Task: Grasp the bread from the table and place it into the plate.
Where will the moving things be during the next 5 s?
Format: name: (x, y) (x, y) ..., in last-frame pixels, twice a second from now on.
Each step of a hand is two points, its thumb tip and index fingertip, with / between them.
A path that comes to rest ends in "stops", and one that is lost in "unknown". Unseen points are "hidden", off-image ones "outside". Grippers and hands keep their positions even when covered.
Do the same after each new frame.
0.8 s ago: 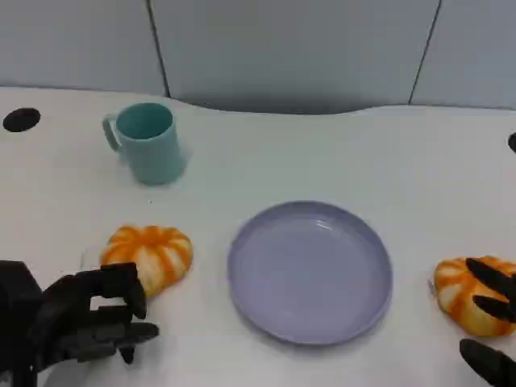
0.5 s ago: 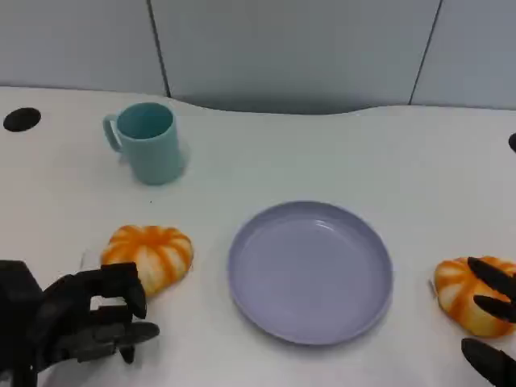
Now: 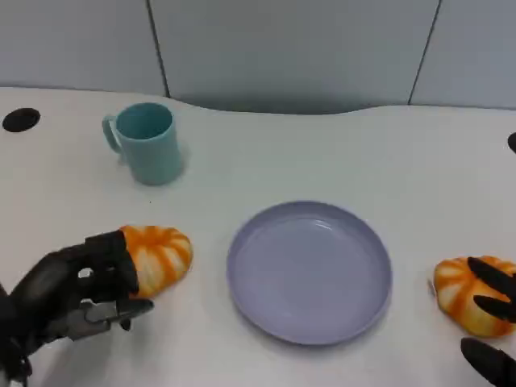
orange striped bread: (147, 261) (147, 261) (147, 261) (147, 261) (149, 259) (150, 254) (151, 249) (143, 235) (139, 222) (150, 190) (207, 193)
left robot hand: (153, 305)/(135, 292) (130, 308)/(151, 248) (118, 307)/(165, 215) (132, 295)/(171, 218) (140, 293)/(169, 229) (143, 287)/(165, 225) (145, 282)/(161, 222) (136, 269)/(148, 218) (129, 259)/(137, 204) (145, 241)/(148, 170) (197, 247)/(208, 172)
right robot hand: (461, 342)/(468, 260) (456, 342)/(462, 260) (451, 342)/(457, 259) (448, 339)/(456, 256) (449, 337)/(457, 254) (448, 335)/(456, 252) (447, 333)/(456, 249) (438, 328)/(443, 244) (438, 333)/(440, 249) (432, 331)/(431, 249) (436, 344)/(436, 261)

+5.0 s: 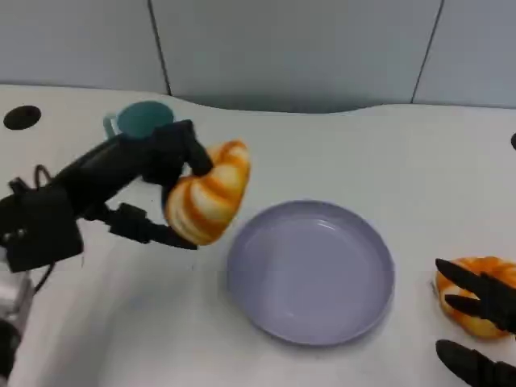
orange striped bread: (207, 193) (253, 212) (298, 231) (302, 251) (295, 270) (289, 290) stops
left robot hand: (197, 247)/(208, 172) (231, 254)/(256, 197) (265, 261)/(305, 222) (267, 262)/(316, 228) (261, 261)/(319, 230) (255, 260)/(321, 231) (219, 236)/(298, 171) (167, 251)/(226, 164) (153, 277)/(187, 211) (151, 304)/(159, 266) (148, 325)/(137, 310)
right robot hand: (436, 344)/(436, 261) (436, 347)/(437, 263) (435, 349)/(438, 266) (436, 350)/(438, 266) (436, 349)/(439, 266) (437, 349)/(440, 265) (437, 347)/(442, 263) (445, 346)/(450, 264) (447, 342)/(452, 261) (447, 337)/(453, 258) (447, 333)/(454, 255)

